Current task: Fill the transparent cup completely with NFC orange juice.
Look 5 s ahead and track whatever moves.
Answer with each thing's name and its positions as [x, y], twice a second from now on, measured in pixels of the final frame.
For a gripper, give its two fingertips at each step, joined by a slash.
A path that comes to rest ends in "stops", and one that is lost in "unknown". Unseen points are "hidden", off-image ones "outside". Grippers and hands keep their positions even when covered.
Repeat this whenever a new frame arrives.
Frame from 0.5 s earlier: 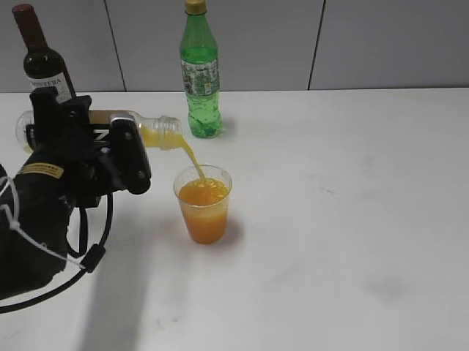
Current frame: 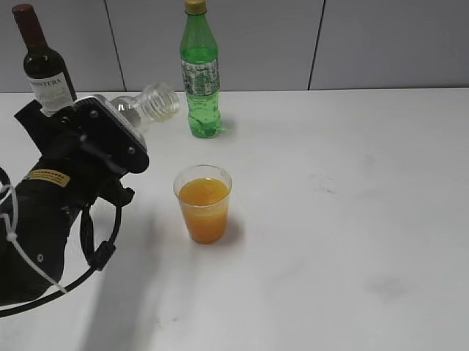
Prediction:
NFC orange juice bottle: [101, 127] [87, 116] [74, 105] [73, 100] [101, 93] [121, 97] stops
robot's left gripper: [104, 104]/[129, 133] [88, 103]/[124, 122] [89, 99]/[122, 112] [96, 102]/[121, 114] [121, 94]/[144, 104] [135, 98]/[156, 107] [138, 100]/[162, 111] [128, 80]/[156, 92] [114, 24]/[146, 40] [50, 6]/[91, 24] outside

